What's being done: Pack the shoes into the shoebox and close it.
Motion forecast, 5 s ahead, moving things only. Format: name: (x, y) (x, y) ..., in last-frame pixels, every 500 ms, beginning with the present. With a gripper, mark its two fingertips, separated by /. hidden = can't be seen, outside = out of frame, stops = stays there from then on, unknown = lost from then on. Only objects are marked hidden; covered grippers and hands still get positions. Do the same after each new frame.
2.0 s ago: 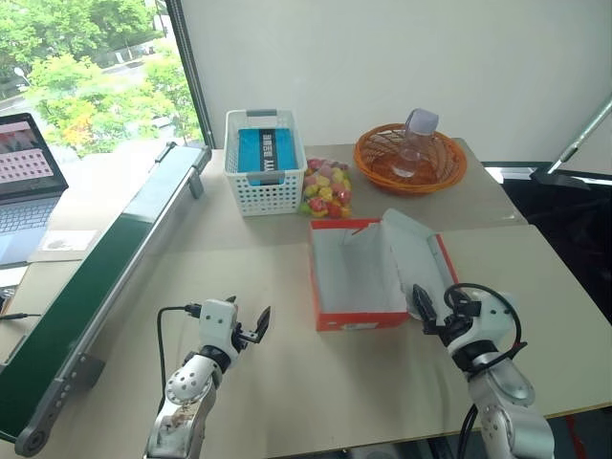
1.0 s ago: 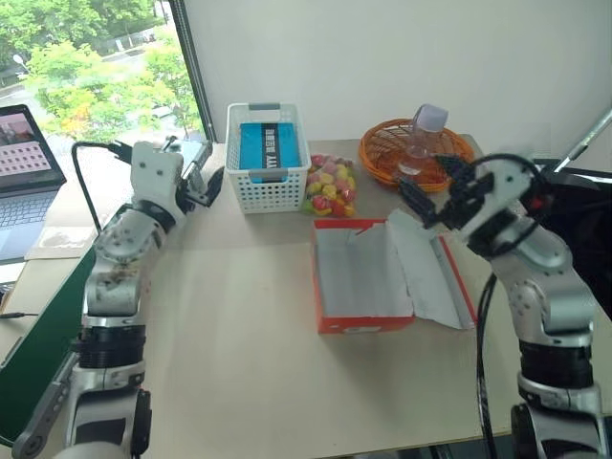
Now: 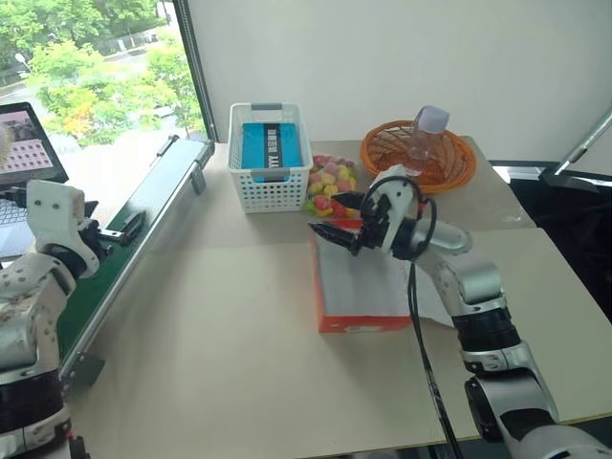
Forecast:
cream perforated shoe: (2, 143) (175, 151) (158, 180) (136, 213) (118, 239) (122, 241) (195, 219) (267, 197) (331, 181) (333, 175) (372, 178)
left gripper: (98, 202)/(144, 212) (148, 193)/(188, 207) (145, 193)/(185, 207) (99, 221)/(142, 230) (96, 241)/(133, 248) (109, 245)/(126, 246) (178, 223)/(195, 225) (247, 201)/(264, 203) (307, 186)/(323, 189) (300, 192)/(329, 208) (274, 181)/(303, 211)
right gripper: (309, 225)/(331, 196) (295, 235)/(318, 206) (292, 237)/(314, 208) (289, 239)/(310, 211) (289, 240)/(310, 211) (292, 241)/(313, 211) (311, 203)/(327, 189) (331, 166)/(341, 168) (343, 142)/(350, 155) (344, 149)/(348, 157) (380, 147)/(383, 155)

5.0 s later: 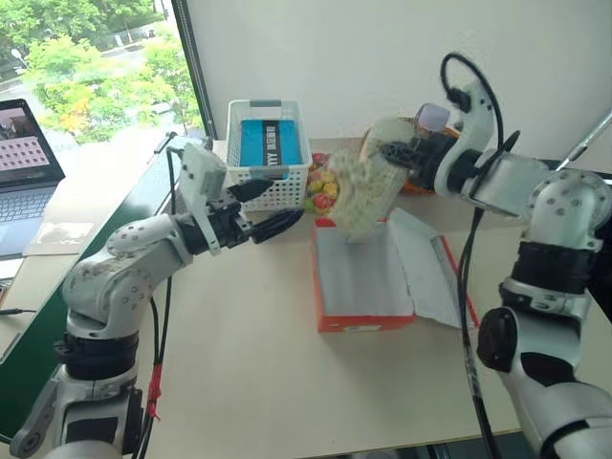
cream perforated shoe: (372, 178) (378, 272) (384, 281) (377, 285) (374, 284) (375, 285) (376, 285) (374, 284) (383, 285) (383, 285) (376, 284)
cream perforated shoe: hidden hidden hidden hidden (133, 104) (143, 162) (129, 196) (100, 236) (106, 241) (191, 174) (321, 182)
red shoebox with hinged lid: (373, 273) (377, 275) (382, 276) (379, 280) (377, 279) (377, 279) (377, 279) (377, 279) (385, 281) (385, 281) (377, 279)
left gripper: (274, 181)/(303, 211) (288, 202)/(318, 231) (288, 203)/(319, 232) (284, 202)/(316, 232) (249, 201)/(284, 228) (152, 205)/(195, 218) (86, 207)/(133, 216) (74, 222)/(118, 228) (98, 236)/(117, 238) (180, 171)/(194, 176) (312, 183)/(327, 189)
right gripper: (380, 147)/(383, 155) (373, 245)/(378, 238) (370, 258)/(374, 251) (347, 251)/(358, 227) (319, 205)/(343, 180) (291, 219)/(313, 196) (275, 244)/(295, 220) (280, 241)/(301, 217) (286, 237)/(308, 212) (296, 181)/(318, 179) (341, 154)/(354, 164)

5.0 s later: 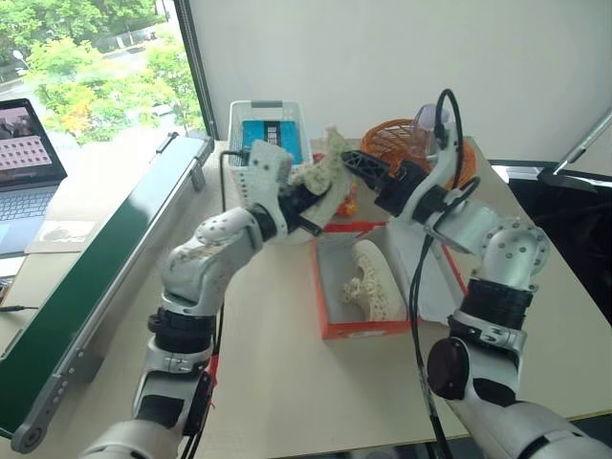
cream perforated shoe: (376, 284) (374, 283) (374, 283) (376, 284) (376, 284) (378, 285) (376, 287) (374, 290) (386, 286) stops
cream perforated shoe: (321, 182) (342, 188) (351, 206) (369, 244) (367, 268) (353, 276) (346, 284) (338, 292) (347, 283) stops
left gripper: (312, 183)/(327, 189) (330, 180)/(350, 186) (304, 178)/(332, 192) (268, 194)/(298, 218) (267, 213)/(296, 238) (266, 220)/(296, 244) (273, 226)/(302, 252) (283, 232)/(311, 260) (294, 240)/(318, 273) (314, 239)/(328, 277) (318, 230)/(324, 271)
right gripper: (341, 154)/(354, 164) (355, 151)/(361, 161) (361, 170)/(366, 172) (364, 209)/(369, 202) (354, 236)/(359, 228) (335, 246)/(339, 237) (329, 256)/(333, 248) (319, 264)/(329, 252) (352, 209)/(358, 204) (387, 229)/(394, 224) (427, 334)/(433, 331)

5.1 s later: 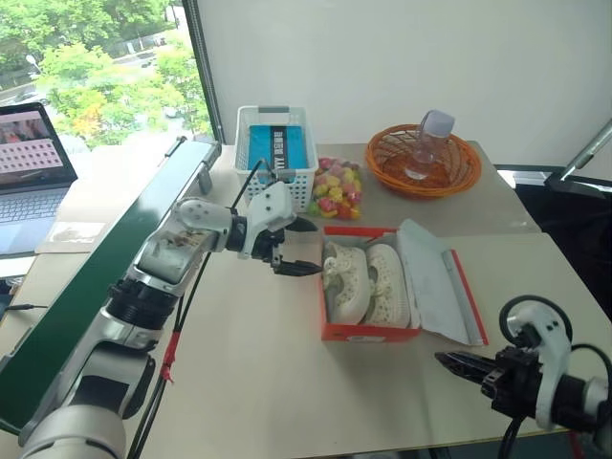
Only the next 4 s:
red shoebox with hinged lid: (384, 283) (382, 281) (385, 278) (384, 270) (378, 265) (359, 275) stops
left gripper: (318, 229)/(323, 270) (311, 222)/(315, 265) (301, 215)/(306, 258) (296, 216)/(301, 259) (290, 216)/(295, 259) (283, 215)/(291, 258) (278, 221)/(288, 264) (291, 228)/(300, 272) (306, 236)/(315, 280)
right gripper: (435, 355)/(441, 353) (441, 335)/(447, 333) (447, 315)/(454, 313) (452, 263)/(459, 261) (433, 215)/(441, 212) (367, 216)/(374, 214) (326, 260)/(333, 255) (344, 260)/(357, 242) (368, 258)/(389, 225)

